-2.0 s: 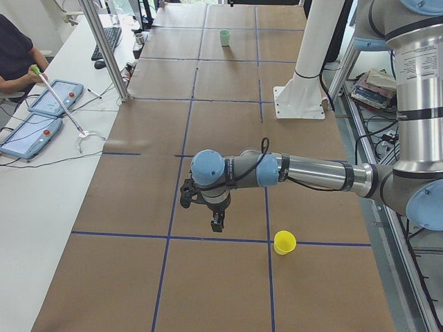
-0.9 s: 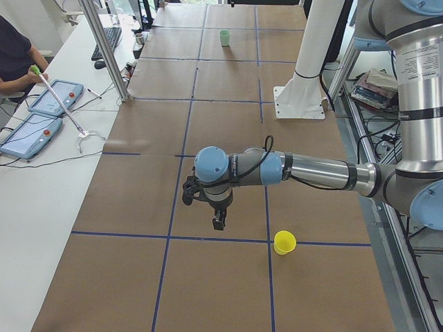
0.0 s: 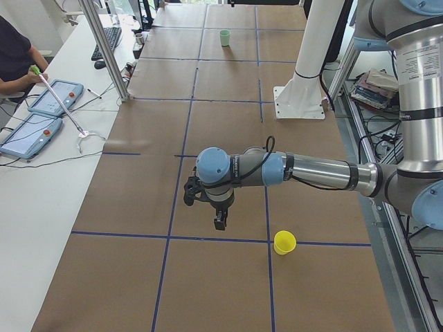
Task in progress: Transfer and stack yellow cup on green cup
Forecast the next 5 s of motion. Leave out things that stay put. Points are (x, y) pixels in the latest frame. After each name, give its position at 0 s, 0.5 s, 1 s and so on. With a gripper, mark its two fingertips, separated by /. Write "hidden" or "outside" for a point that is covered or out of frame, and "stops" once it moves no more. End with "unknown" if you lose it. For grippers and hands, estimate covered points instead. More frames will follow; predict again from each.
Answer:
robot's left gripper: (223, 224)/(227, 200) (224, 212)/(223, 189) (227, 206)/(220, 185) (228, 206)/(216, 191) (234, 209)/(217, 199) (250, 208)/(229, 205) (274, 210)/(252, 214) (281, 217)/(260, 224) (286, 221)/(266, 228) (292, 228)/(271, 235) (296, 238)/(275, 245)

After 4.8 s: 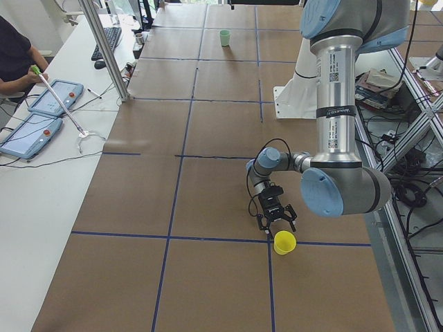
yellow cup: (284, 243) (285, 243) (286, 244) (263, 233) (240, 222) (216, 204) (194, 164) (179, 127) (192, 107) (206, 86) (213, 78)
robot's left gripper: (294, 233)/(273, 240) (297, 243)/(276, 250) (298, 249)/(278, 256) (291, 254)/(274, 258) (262, 249)/(246, 249) (217, 214)/(204, 211) (182, 174)/(176, 167) (172, 133)/(173, 124) (181, 110)/(187, 102) (198, 88)/(207, 83) (213, 76)/(221, 71)
robot's right gripper: (233, 14)/(231, 10) (232, 14)/(231, 10) (232, 14)/(231, 10) (232, 14)/(230, 10) (232, 14)/(230, 11) (230, 14)/(228, 11) (229, 14)/(226, 12) (227, 17)/(223, 14) (225, 22)/(221, 20) (218, 28)/(215, 26) (218, 37)/(216, 36)

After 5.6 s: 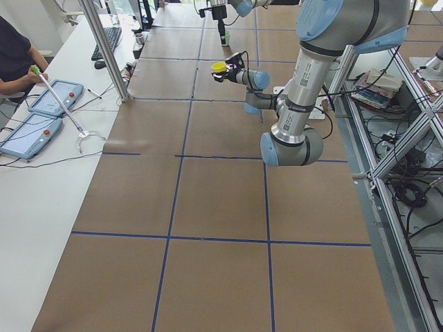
yellow cup: (219, 71) (221, 70) (223, 69) (225, 68) (226, 68) (226, 68) (223, 69) (220, 71) (220, 62) (221, 43) (223, 25)
robot's left gripper: (213, 74)/(221, 69) (214, 74)/(223, 68) (216, 73)/(225, 68) (219, 70)/(227, 67) (219, 70)/(227, 66) (219, 70)/(227, 66) (218, 70)/(229, 66) (218, 69)/(230, 64) stops
robot's right gripper: (222, 44)/(222, 44) (219, 51)/(219, 50) (217, 57)/(218, 55) (220, 62)/(221, 60) (222, 65)/(223, 62) (222, 66)/(222, 65) (222, 66)/(222, 66) (221, 66)/(221, 66) (211, 66)/(211, 66) (210, 41)/(210, 41) (221, 23)/(222, 22)

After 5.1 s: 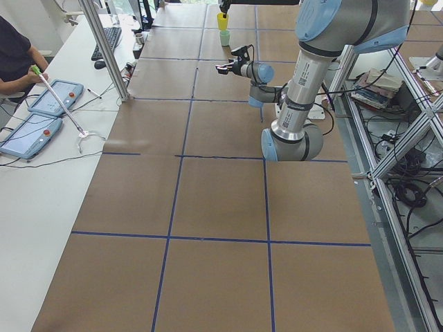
yellow cup: (223, 21) (224, 26) (224, 30) (225, 35) stops
robot's left gripper: (217, 67)/(228, 61) (217, 68)/(228, 62) (217, 68)/(228, 62) (215, 68)/(227, 61) (202, 66)/(212, 58) (189, 79)/(198, 72) (171, 109)/(180, 98) (152, 137)/(164, 125) (157, 177)/(168, 160) (191, 224)/(197, 201) (211, 235)/(215, 211)
robot's right gripper: (224, 22)/(224, 22) (228, 22)/(228, 22) (228, 23)/(228, 23) (225, 24)/(230, 20) (222, 18)/(229, 13) (221, 11)/(226, 7) (221, 9)/(226, 5) (223, 7)/(225, 2) stops

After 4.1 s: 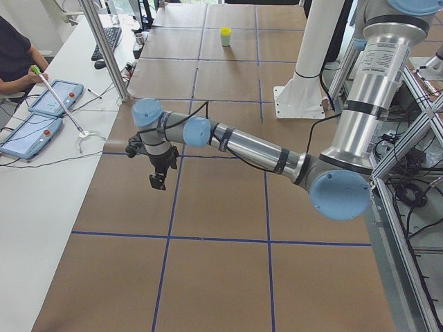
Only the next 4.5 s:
robot's left gripper: (162, 187)/(173, 168) (196, 228)/(201, 204) (212, 235)/(216, 211) (214, 236)/(218, 212) (215, 236)/(219, 212) (219, 238)/(222, 213) (219, 238)/(223, 213) (218, 238)/(222, 213) (216, 237)/(221, 212) (209, 229)/(215, 205)

